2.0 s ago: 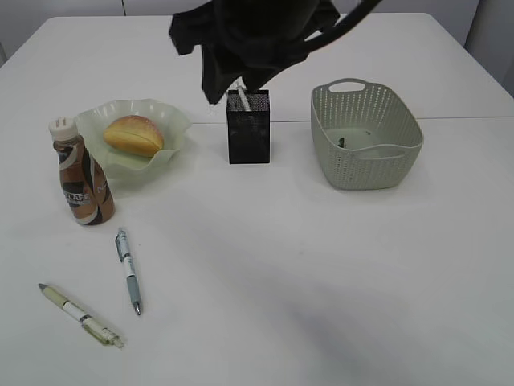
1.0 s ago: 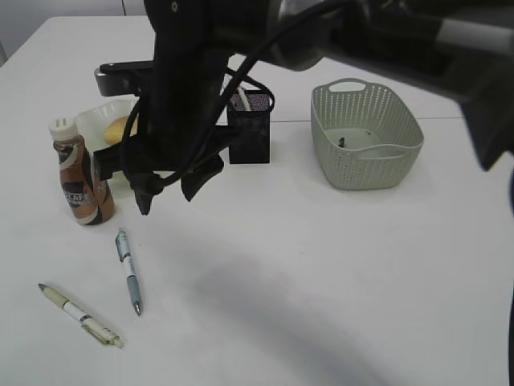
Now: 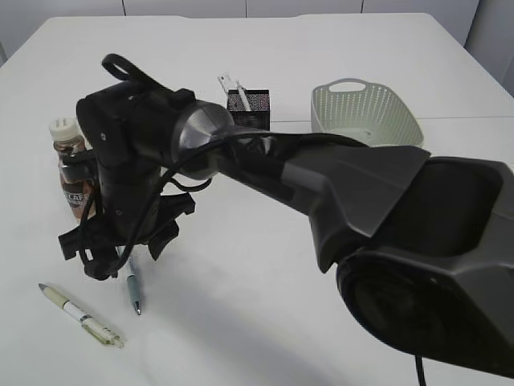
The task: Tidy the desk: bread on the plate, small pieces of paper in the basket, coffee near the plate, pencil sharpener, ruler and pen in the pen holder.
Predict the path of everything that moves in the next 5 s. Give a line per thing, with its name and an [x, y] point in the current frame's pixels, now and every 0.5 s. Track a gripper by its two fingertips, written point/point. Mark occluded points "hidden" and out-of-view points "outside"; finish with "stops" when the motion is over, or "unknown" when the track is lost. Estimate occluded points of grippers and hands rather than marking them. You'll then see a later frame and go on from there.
blue-grey pen: [129, 271] [129, 271] [129, 271] [129, 271] [134, 273] [139, 274] [139, 274] [139, 274] [137, 272] [134, 270] [142, 261]
robot's right gripper: [113, 268]/[151, 252] [115, 271]/[153, 255] [111, 279]/[148, 263] [119, 281]/[154, 265] [120, 280]/[155, 264] [137, 268]/[169, 250] [125, 275]/[160, 260] [125, 274]/[160, 260] [120, 274]/[157, 265] [125, 275]/[140, 272] [132, 272]/[140, 270]

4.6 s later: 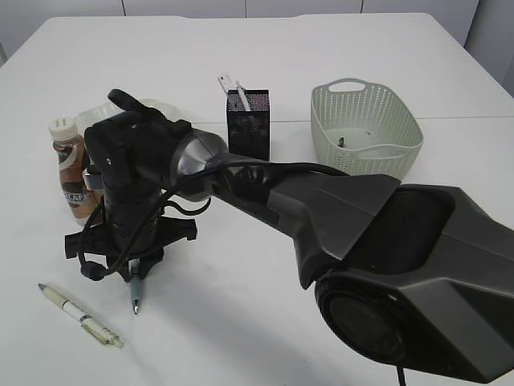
blue-grey pen: [134, 270] [143, 260] [152, 249] [170, 250] [176, 249] [180, 245] [185, 189] [204, 166] [223, 126] [232, 71] [240, 29]
robot's right gripper: [126, 275]/[140, 273] [133, 267]/[142, 264] [130, 242]/[138, 239] [174, 256]/[181, 251] [176, 273]/[183, 267] [184, 253]/[191, 248] [188, 186]/[195, 181] [209, 173]/[216, 167] [226, 149]/[232, 142] [253, 87]/[258, 83] [242, 17]/[248, 15]

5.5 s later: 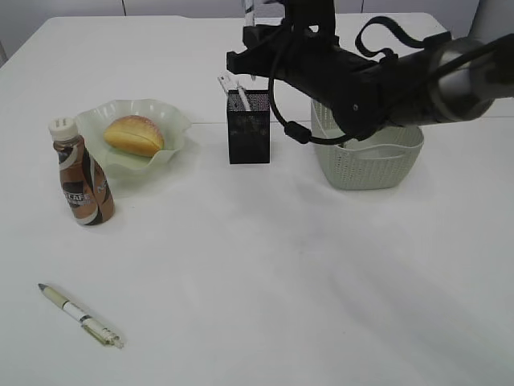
blue-grey pen: [251, 28] [256, 38] [259, 48] [257, 54] [255, 55] [253, 60] [251, 65] [249, 88] [247, 116] stops
robot's right gripper: [252, 39]/[257, 38] [251, 57]/[256, 56] [258, 66]/[263, 65] [258, 69]/[263, 69] [254, 69]/[259, 68] [250, 72]/[256, 71] [249, 78]/[256, 76] [250, 84]/[257, 82] [244, 88]/[263, 83] [259, 86]/[280, 81] [295, 100]/[319, 96]

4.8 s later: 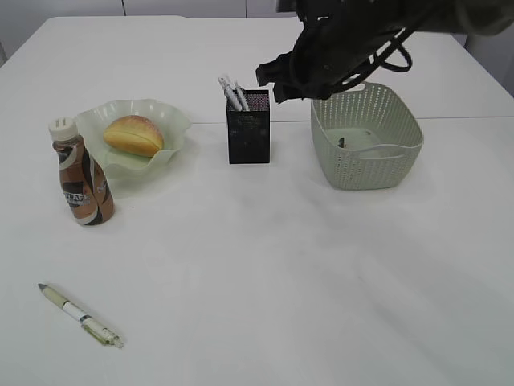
robot's left gripper: outside outside outside outside/[10, 227] [17, 270]/[44, 250] [40, 275]/[65, 257] [49, 286]/[74, 269] [37, 295]/[63, 278] [38, 292]/[64, 274] stops
robot's right gripper: [277, 99]/[299, 96] [316, 132]/[342, 128] [319, 145]/[346, 141] [307, 146]/[333, 144] stops

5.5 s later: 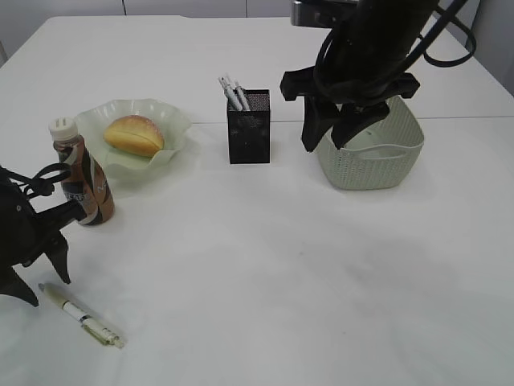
pale green and white pen: [81, 315] [81, 315] [81, 315] [81, 315] [79, 317] [79, 318] [82, 320] [79, 319] [56, 315] [25, 322] [29, 329]
robot's left gripper: [35, 297]/[61, 279] [41, 307]/[66, 290] [49, 308]/[73, 291] [50, 312]/[74, 296] [68, 314]/[78, 307] [72, 312]/[77, 309] [75, 311]/[80, 308] [71, 308]/[76, 305] [50, 295]/[56, 292] [17, 295]/[24, 292] [24, 305]/[31, 301]
robot's right gripper: [307, 146]/[333, 144] [307, 146]/[333, 144] [307, 146]/[333, 144] [307, 146]/[333, 144] [307, 146]/[333, 144] [307, 146]/[333, 144] [307, 146]/[333, 144] [307, 146]/[333, 144] [307, 146]/[333, 144] [311, 146]/[337, 143] [319, 166]/[344, 161]

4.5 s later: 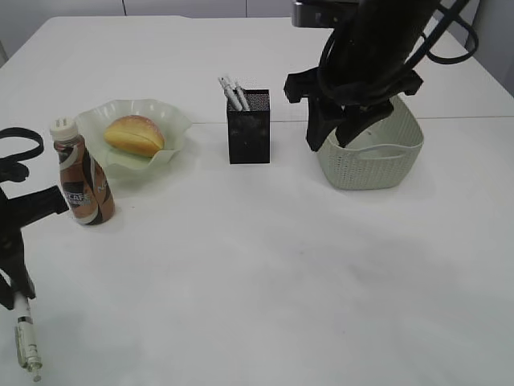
pale green and white pen: [23, 322] [29, 329] [85, 302] [144, 250] [188, 165] [199, 77] [198, 51] [200, 34] [201, 17] [202, 1] [202, 0]
robot's left gripper: [16, 297]/[23, 293] [25, 305]/[31, 301] [75, 281]/[81, 276] [133, 233]/[138, 227] [172, 155]/[174, 148] [181, 73]/[181, 64] [180, 50]/[179, 40] [178, 9]/outside outside stops
robot's right gripper: [312, 146]/[338, 142] [320, 168]/[345, 163] [347, 154]/[372, 145] [352, 137]/[378, 128] [358, 102]/[385, 91] [363, 95]/[392, 82] [336, 86]/[364, 64] [288, 87]/[311, 52] [260, 75]/[285, 45] [247, 85]/[277, 51] [239, 78]/[269, 42]

